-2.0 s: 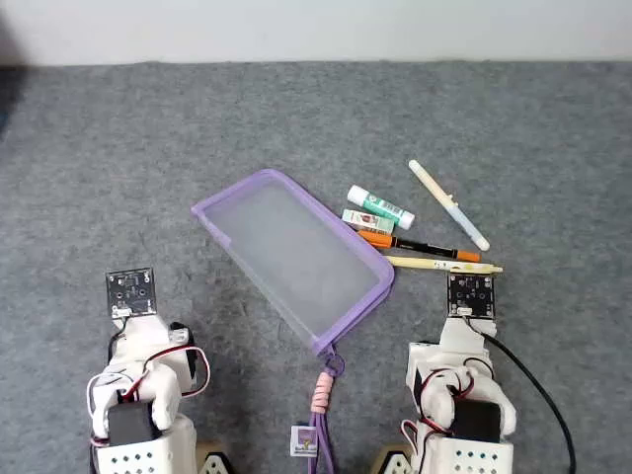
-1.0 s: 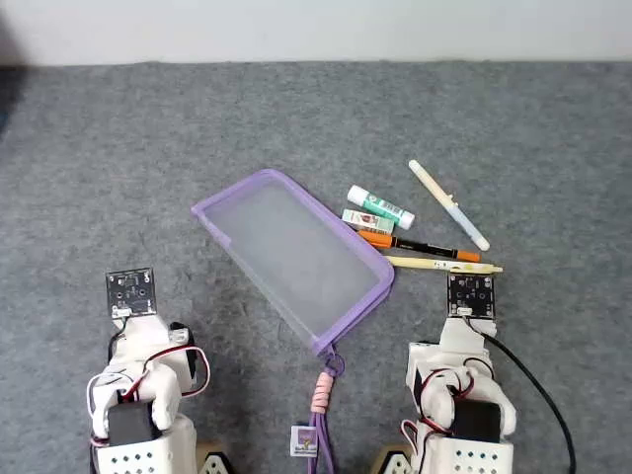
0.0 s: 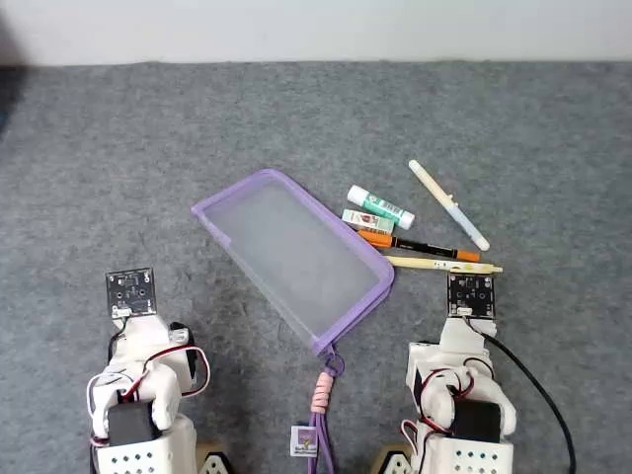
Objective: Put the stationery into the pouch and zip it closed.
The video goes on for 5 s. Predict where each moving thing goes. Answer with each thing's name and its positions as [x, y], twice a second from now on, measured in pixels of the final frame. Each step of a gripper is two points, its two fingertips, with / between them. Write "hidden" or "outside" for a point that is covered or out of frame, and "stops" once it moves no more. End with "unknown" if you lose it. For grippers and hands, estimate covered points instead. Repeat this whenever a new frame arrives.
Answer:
right gripper: [427, 348]/[436, 349] [426, 344]/[436, 345] [411, 344]/[422, 342] [337, 377]/[350, 371] [311, 398]/[342, 379] [307, 402]/[342, 380] [306, 404]/[340, 383] [308, 404]/[327, 392] [315, 413]/[327, 406] [310, 404]/[321, 396] [297, 380]/[307, 371]

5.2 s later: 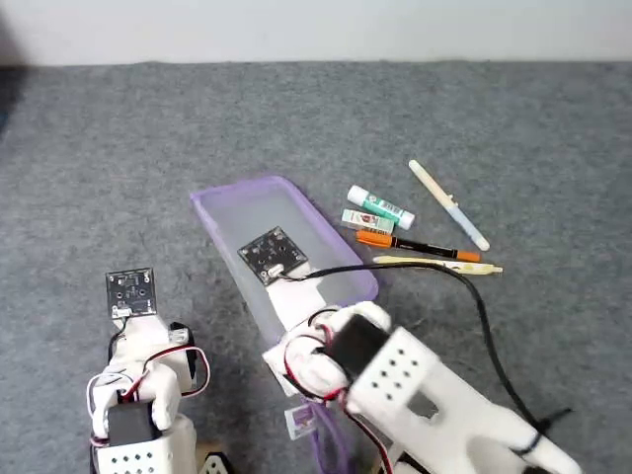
purple mesh zipper pouch: [283, 259] [272, 245] [271, 243] [272, 240] [272, 229] [265, 223] [265, 226] [262, 233] [258, 241] [252, 248] [247, 254]
left gripper: [164, 336]/[174, 335] [164, 336]/[174, 335] [175, 333]/[185, 333] [182, 324]/[192, 324] [176, 296]/[200, 298] [182, 279]/[232, 283] [188, 279]/[237, 285] [191, 277]/[235, 288] [187, 279]/[222, 289] [181, 281]/[204, 288] [174, 283]/[186, 287]
right gripper: [291, 370]/[301, 361] [261, 324]/[270, 314] [257, 321]/[266, 310] [258, 315]/[267, 304] [262, 294]/[272, 282] [252, 274]/[262, 261] [250, 281]/[260, 268] [245, 293]/[255, 280] [264, 298]/[273, 284] [297, 293]/[307, 281] [330, 289]/[340, 277]

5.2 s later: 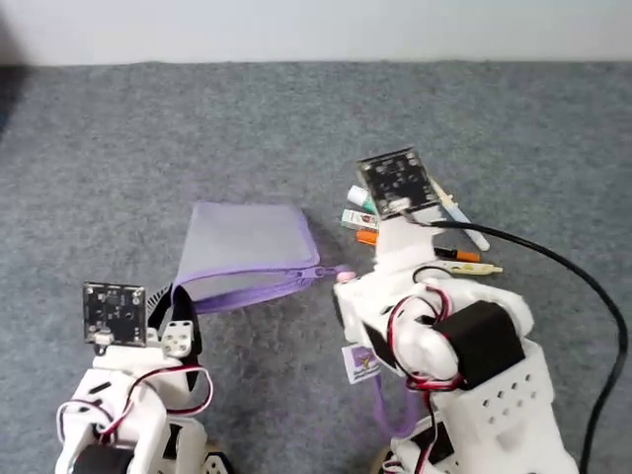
purple mesh zipper pouch: [245, 257] [241, 264] [238, 271] [234, 277] [234, 277] [234, 277] [234, 277] [234, 277] [233, 276] [230, 263] [230, 266]
cream and pale blue pen: [449, 204] [449, 204] [449, 204] [449, 204] hidden hidden hidden hidden hidden hidden [336, 228]
left gripper: [172, 284]/[179, 286] [167, 289]/[174, 291] [163, 294]/[170, 296] [158, 299]/[166, 301] [158, 299]/[166, 301] [158, 299]/[166, 301] [158, 299]/[166, 301] [158, 299]/[166, 301] [157, 299]/[165, 300] [155, 282]/[163, 280] [156, 289]/[164, 288]
right gripper: [344, 287]/[354, 276] [365, 279]/[385, 269] [387, 270]/[417, 262] [409, 262]/[449, 256] [415, 239]/[452, 228] [421, 216]/[455, 201] [426, 200]/[452, 186] [430, 195]/[441, 188] [432, 173]/[443, 167] [423, 162]/[436, 158] [332, 178]/[353, 172]

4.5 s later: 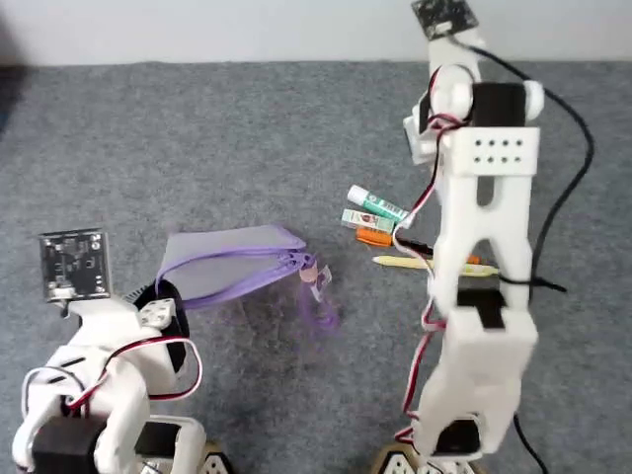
cream and pale blue pen: hidden [336, 228] [307, 221] [338, 283] [321, 257] [234, 233] [201, 230] [209, 243] [218, 256] [221, 261] [221, 262]
right gripper: [423, 162]/[436, 158] [332, 178]/[353, 172] [288, 169]/[311, 165] [319, 231]/[343, 226] [304, 222]/[330, 213] [204, 213]/[227, 196] [179, 214]/[199, 197] [227, 237]/[250, 218] [276, 260]/[301, 239] [308, 257]/[335, 236] [330, 238]/[359, 218]

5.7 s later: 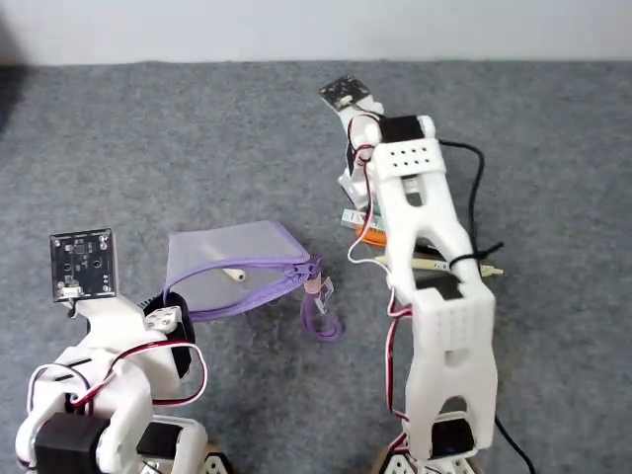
purple mesh zipper pouch: [234, 269] [234, 269] [234, 269] [234, 269] [234, 269] [234, 269] [234, 266] [235, 258] stops
cream and pale blue pen: [221, 263] [221, 263] [221, 263] [221, 263] [221, 263] [221, 263] [223, 261] [229, 258] [234, 257] [238, 260] [239, 260]
green and white glue stick: [381, 207] [378, 209] [379, 199] [381, 193] [349, 230] [282, 251] [243, 245] [221, 246] [207, 249] stops
left gripper: [163, 293]/[171, 292] [163, 293]/[171, 292] [163, 293]/[171, 292] [163, 293]/[171, 292] [163, 293]/[170, 292] [162, 293]/[170, 292] [163, 290]/[171, 289] [166, 281]/[175, 280] [168, 276]/[177, 275] stops
right gripper: [360, 211]/[392, 194] [365, 211]/[386, 199] [368, 199]/[385, 190] [367, 188]/[386, 179] [326, 217]/[349, 207] [255, 242]/[283, 228] [218, 240]/[246, 223] [197, 241]/[222, 220] [197, 243]/[220, 219] [247, 246]/[272, 223] [324, 244]/[353, 227]

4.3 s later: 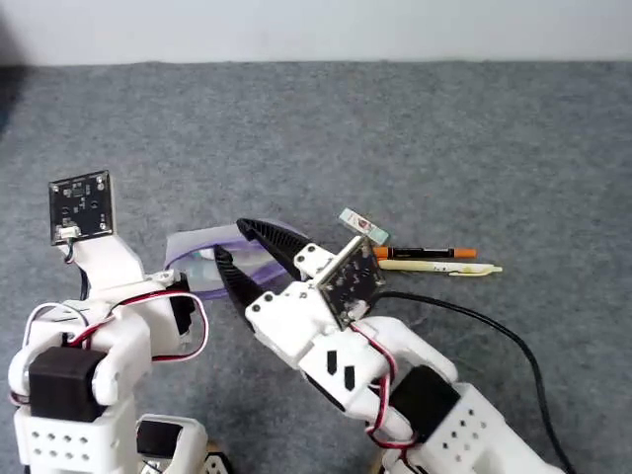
eraser in printed sleeve: [363, 226] [363, 226] [363, 226] [363, 226] [363, 226] [361, 226] [359, 225] [358, 223] [357, 221] [295, 223] [236, 234]
right gripper: [216, 247]/[239, 221] [293, 245]/[321, 226] [354, 241]/[385, 227] [349, 234]/[380, 219] [347, 229]/[375, 215] [349, 227]/[371, 216] [351, 226]/[367, 217] [346, 216]/[365, 208] [342, 205]/[362, 199] [274, 213]/[302, 209] [216, 232]/[245, 220]

